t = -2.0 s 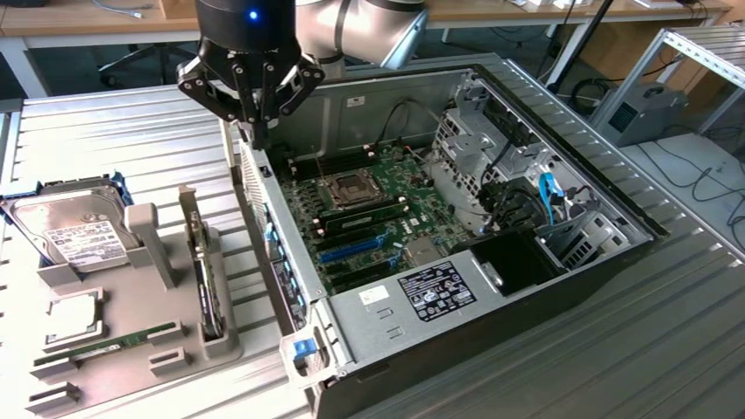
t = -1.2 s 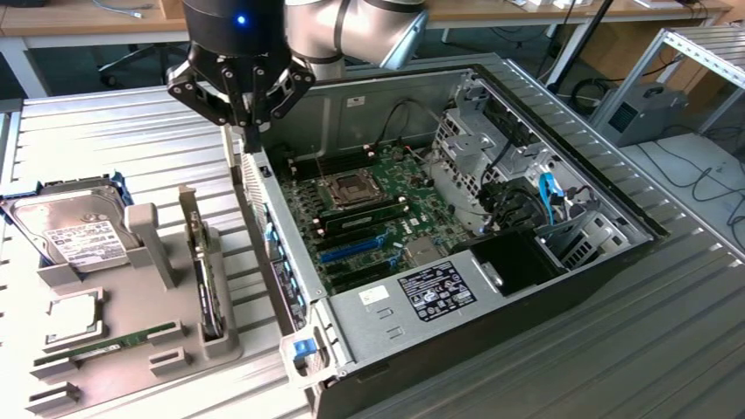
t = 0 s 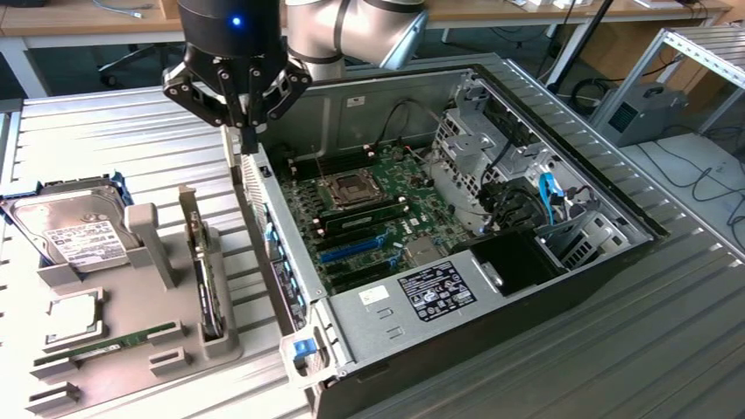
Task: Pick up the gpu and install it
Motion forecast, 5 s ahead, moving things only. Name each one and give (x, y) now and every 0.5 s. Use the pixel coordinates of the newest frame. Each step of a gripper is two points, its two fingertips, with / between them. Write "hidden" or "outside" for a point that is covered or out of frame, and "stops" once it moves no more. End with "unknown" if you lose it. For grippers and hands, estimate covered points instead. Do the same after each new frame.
gripper: (252, 148)/(251, 148) (247, 150)/(247, 150) (237, 153)/(237, 153) (231, 154)/(231, 154) (231, 154)/(230, 155) (231, 156)/(230, 156) (232, 159)/(231, 159) (233, 161)/(232, 161) stops

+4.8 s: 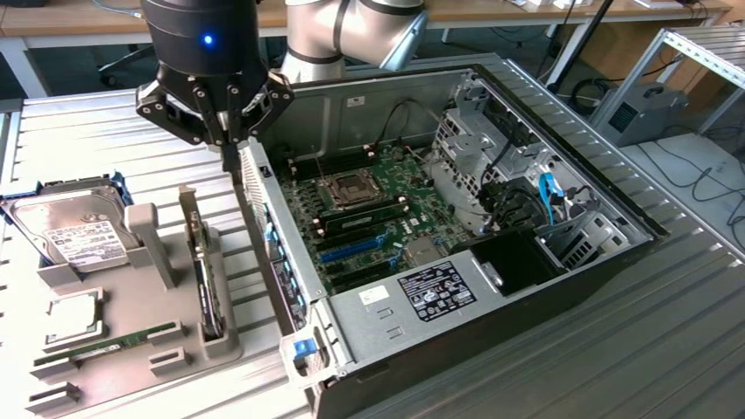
gripper: (234, 165)/(234, 165) (235, 167)/(234, 167) (235, 168)/(234, 168) (236, 170)/(235, 170) (237, 172)/(236, 172) (237, 174)/(237, 174) (238, 177)/(237, 177) (239, 178)/(238, 179) (239, 181)/(239, 181) stops

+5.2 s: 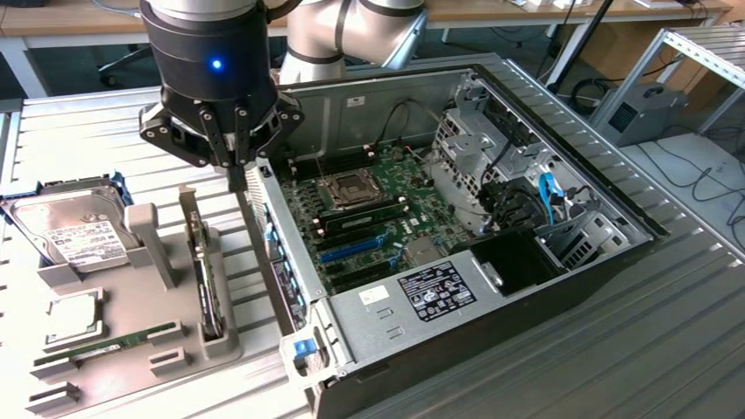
gripper: (241, 186)/(240, 186) (242, 188)/(241, 188) (244, 195)/(243, 195) (245, 198)/(244, 198) (246, 200)/(245, 201) (247, 204)/(246, 204) (246, 206)/(245, 206) (241, 208)/(240, 208) (238, 210)/(238, 210) (235, 214)/(235, 214) (233, 217)/(232, 217)

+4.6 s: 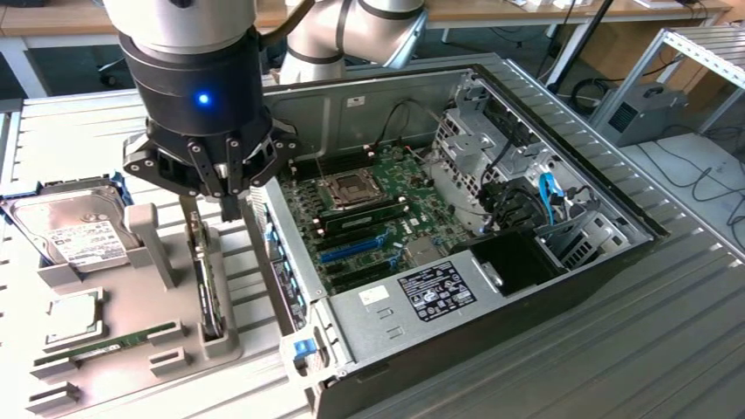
gripper: (235, 214)/(234, 214) (232, 218)/(231, 218) (229, 221)/(229, 221) (229, 221)/(228, 221) (229, 221)/(228, 221) (230, 221)/(228, 221) (243, 218)/(213, 224) (247, 217)/(210, 224) (246, 217)/(210, 225) (245, 219)/(208, 226) (241, 221)/(204, 229)

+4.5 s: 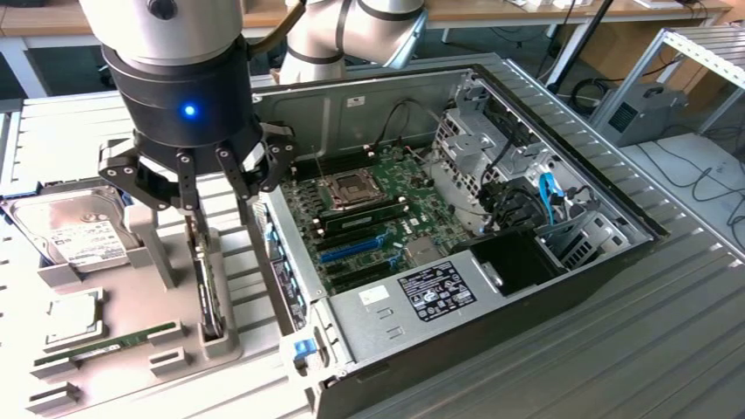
gripper: (245, 219)/(208, 226) (241, 221)/(204, 229) (237, 223)/(200, 231) (233, 225)/(196, 233) (230, 226)/(193, 234) (227, 228)/(190, 236) (225, 230)/(187, 237) (222, 231)/(185, 239) (220, 233)/(182, 240) stops

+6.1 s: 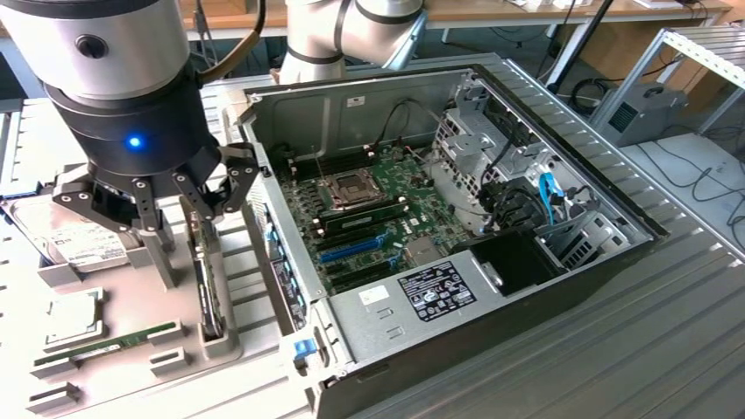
gripper: (212, 238)/(175, 246) (210, 239)/(173, 247) (209, 240)/(171, 248) (207, 242)/(169, 250) (204, 243)/(167, 251) (202, 244)/(165, 252) (201, 245)/(163, 253) (199, 246)/(161, 255) (197, 248)/(159, 256) stops

